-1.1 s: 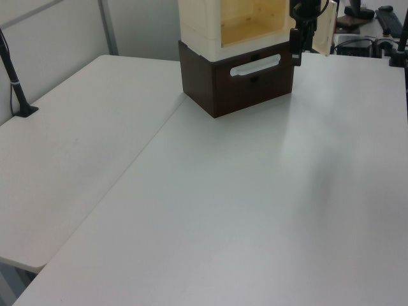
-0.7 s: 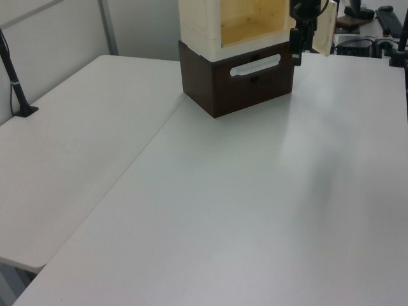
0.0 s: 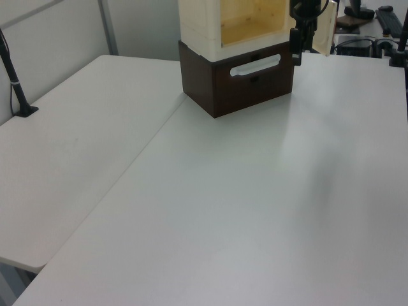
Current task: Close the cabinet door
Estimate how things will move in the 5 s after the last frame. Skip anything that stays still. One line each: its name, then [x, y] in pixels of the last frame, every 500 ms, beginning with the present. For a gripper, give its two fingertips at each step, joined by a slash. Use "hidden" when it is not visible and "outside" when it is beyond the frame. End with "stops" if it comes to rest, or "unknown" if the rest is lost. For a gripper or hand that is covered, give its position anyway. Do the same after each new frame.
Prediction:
cream cabinet door: [310, 19] [310, 19] [310, 19] [310, 19] [310, 19] [310, 19] [310, 19] [310, 19] [310, 19] [310, 19] [271, 20]
gripper: [308, 49]/[298, 64] [309, 48]/[298, 63] [309, 48]/[298, 63] [306, 54]/[300, 63] [303, 60]/[303, 60] [309, 20]/[309, 20] outside outside outside outside outside

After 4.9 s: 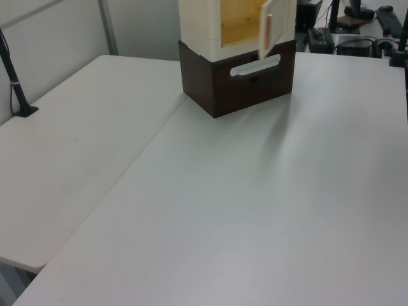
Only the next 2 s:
cream cabinet door: [275, 21] [254, 14] stops
gripper: outside outside [262, 24]/[262, 25] [284, 58]/[283, 58] [317, 47]/[315, 50]

